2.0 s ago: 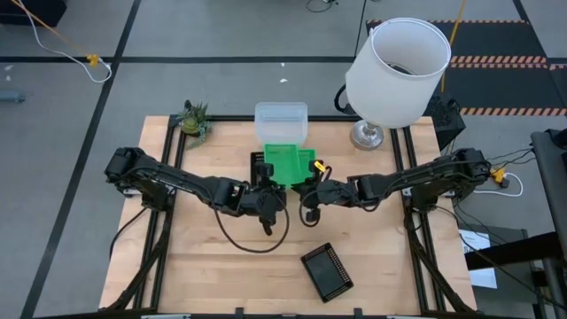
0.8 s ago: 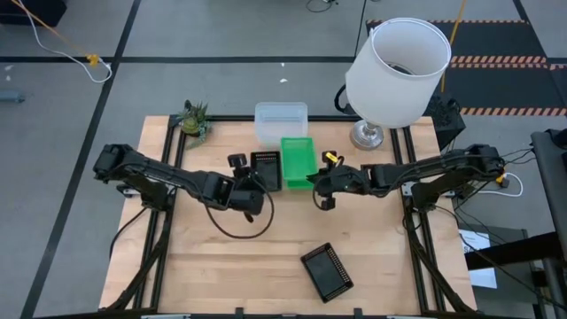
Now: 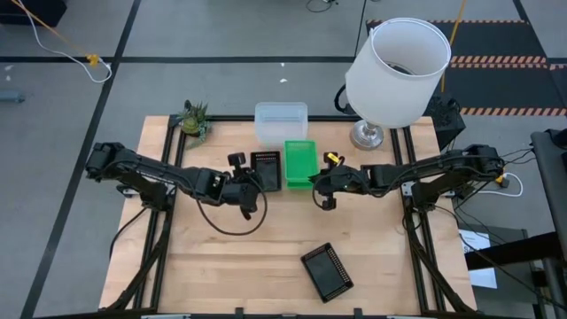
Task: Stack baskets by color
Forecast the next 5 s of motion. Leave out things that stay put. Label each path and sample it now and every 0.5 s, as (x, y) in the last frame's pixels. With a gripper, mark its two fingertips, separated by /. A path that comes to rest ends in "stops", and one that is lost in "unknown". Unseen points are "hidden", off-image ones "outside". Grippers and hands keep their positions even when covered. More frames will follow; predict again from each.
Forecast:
robot's left gripper: (258, 172)/(260, 177) (259, 172)/(260, 178) (259, 172)/(260, 178) (260, 172)/(261, 178) (261, 172)/(262, 178) (264, 176)/(265, 182) (288, 196)/(288, 202) (307, 215)/(306, 230) (327, 263)/(324, 278) (326, 291)/(323, 307) (321, 284)/(317, 298)
robot's right gripper: (309, 179)/(309, 178) (308, 180)/(308, 180) (310, 180)/(310, 180) (310, 181)/(310, 180) (308, 183)/(308, 179) (308, 185)/(308, 178) (319, 188)/(320, 176) (335, 184)/(337, 173) (341, 184)/(343, 173) (341, 193)/(343, 182) (341, 203)/(342, 191)

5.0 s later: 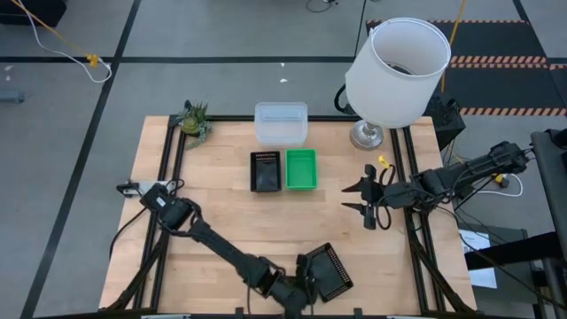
black plastic basket: (327, 272) (315, 252) (314, 250) (313, 248) (311, 245) (303, 246) (299, 248) (299, 249) (297, 247) (285, 232) (271, 208)
robot's left gripper: (321, 284)/(317, 298) (302, 258)/(300, 262) (311, 260)/(311, 262) (328, 262)/(331, 279) (327, 256)/(331, 271) (312, 272)/(312, 277) (305, 273)/(305, 284) (309, 268)/(310, 280) (303, 270)/(303, 273) (284, 259)/(284, 260) (269, 228)/(268, 229)

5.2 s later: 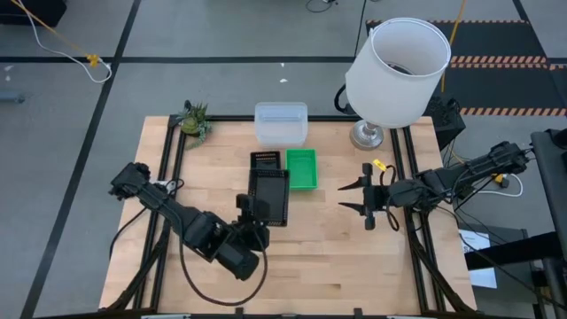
black plastic basket: (268, 198) (269, 190) (270, 182) (268, 169) (267, 167) (266, 166) (263, 166) (266, 170) stops
robot's left gripper: (267, 222)/(267, 223) (268, 213)/(268, 214) (270, 205)/(270, 207) (269, 192)/(269, 192) (267, 188)/(267, 189) (267, 186)/(267, 187) stops

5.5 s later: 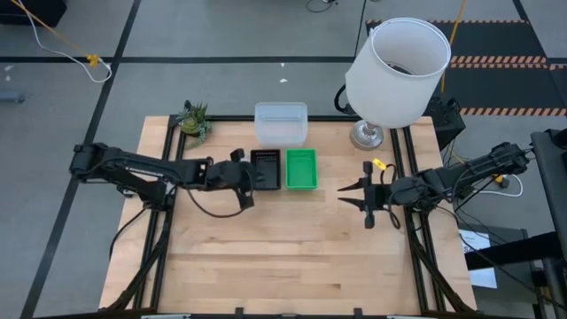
robot's left gripper: (264, 176)/(265, 180) (262, 179)/(262, 180) (247, 184)/(247, 184) (241, 190)/(241, 191) (239, 191)/(239, 192) stops
robot's right gripper: (338, 197)/(337, 190) (340, 193)/(340, 192) (341, 193)/(341, 193) (340, 200)/(340, 200) (345, 212)/(345, 212) (351, 212)/(351, 212) (355, 209)/(355, 209) (358, 203)/(358, 203) (355, 195)/(355, 195) stops

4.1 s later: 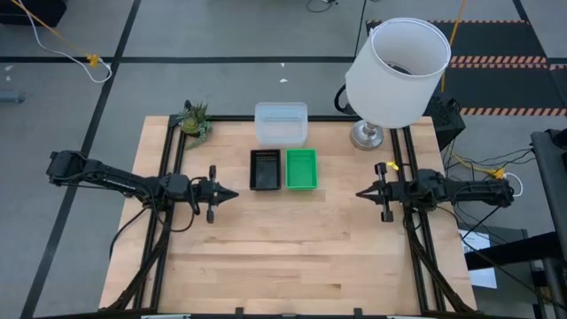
robot's left gripper: (239, 196)/(239, 196) (239, 196)/(239, 196) (238, 194)/(238, 194) (231, 189)/(231, 190) (225, 190)/(225, 190) stops

